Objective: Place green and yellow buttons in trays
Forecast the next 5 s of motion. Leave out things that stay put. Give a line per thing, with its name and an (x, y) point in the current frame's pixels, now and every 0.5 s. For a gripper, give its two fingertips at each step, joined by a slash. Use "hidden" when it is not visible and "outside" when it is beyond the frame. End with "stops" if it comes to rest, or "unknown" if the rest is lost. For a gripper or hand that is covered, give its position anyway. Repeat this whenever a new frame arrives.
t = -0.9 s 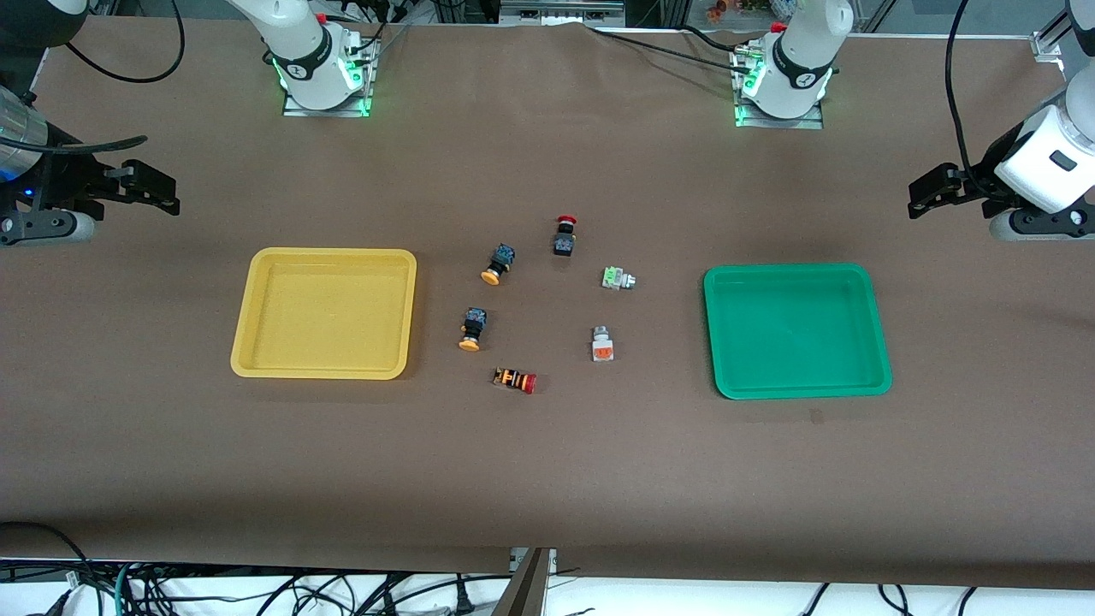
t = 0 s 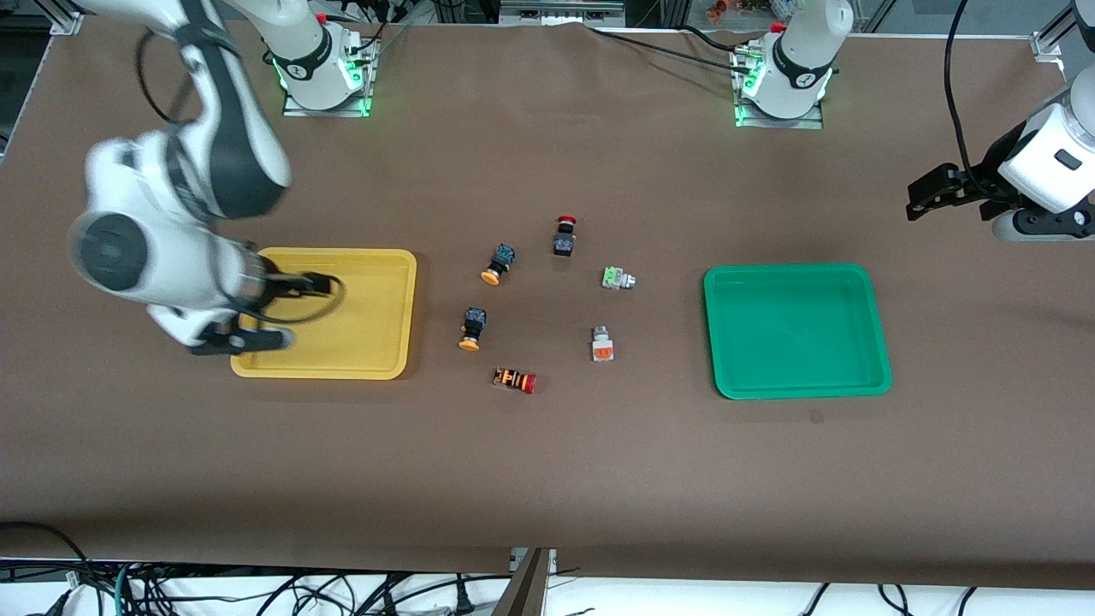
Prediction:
yellow-capped black button: (472, 329) (472, 329) (472, 329) (469, 328) (406, 321) (344, 313) (298, 308) (298, 308) (298, 308) (298, 308) hidden
yellow-capped black button: (498, 264) (498, 264) (498, 264) (498, 264) (498, 264) (498, 264) (498, 264) (498, 264) (498, 264) (474, 291) hidden
white and orange button: (602, 344) (602, 344) (602, 344) (602, 344) hidden hidden hidden hidden (763, 338) (761, 346) hidden
robot's left gripper: (909, 215)/(977, 213) (898, 216)/(965, 216) (805, 256)/(859, 242) (675, 304)/(726, 294) (607, 341)/(655, 338) (586, 348)/(629, 344) (599, 350)/(618, 348) (668, 332)/(690, 330) (762, 341)/(784, 342) (752, 348)/(774, 348) (711, 335)/(758, 327)
robot's right gripper: (267, 294)/(321, 291) (407, 314)/(455, 319) (446, 325)/(488, 332) (460, 329)/(480, 332) (353, 335)/(374, 334) (278, 315)/(299, 314) (296, 303)/(340, 303) (418, 273)/(460, 283) (481, 254)/(521, 265) (495, 260)/(513, 264) (388, 295)/(408, 297)

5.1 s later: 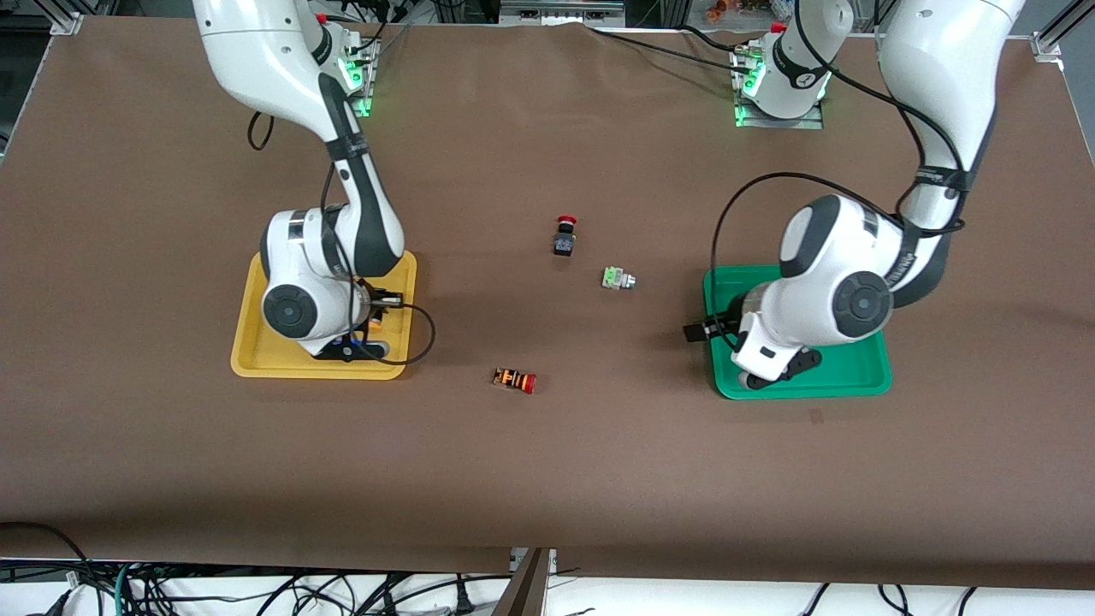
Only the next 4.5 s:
green and white button: (618, 279) (618, 279) (618, 279) hidden hidden (734, 294) (780, 308) (789, 316) stops
robot's left gripper: (690, 329)/(734, 313) (664, 309)/(696, 273) (627, 314)/(642, 272) (607, 294)/(616, 255) (616, 285)/(620, 267) (707, 295)/(719, 277) (773, 314)/(789, 301) (798, 330)/(838, 312) (898, 292)/(959, 276) unknown
robot's right gripper: (370, 297)/(390, 298) (321, 313)/(364, 310) (255, 316)/(306, 310) (181, 272)/(241, 259) (110, 195)/(178, 185) stops

